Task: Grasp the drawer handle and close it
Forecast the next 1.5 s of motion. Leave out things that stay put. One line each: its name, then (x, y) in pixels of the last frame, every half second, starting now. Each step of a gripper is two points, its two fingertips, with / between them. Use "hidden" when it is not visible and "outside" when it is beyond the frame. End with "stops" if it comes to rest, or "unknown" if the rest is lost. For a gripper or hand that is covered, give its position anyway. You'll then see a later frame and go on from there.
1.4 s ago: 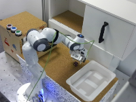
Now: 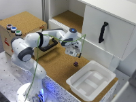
gripper: (75, 53)/(68, 50) (70, 51)/(63, 48) (64, 49)/(58, 46) (57, 47)/(54, 46)

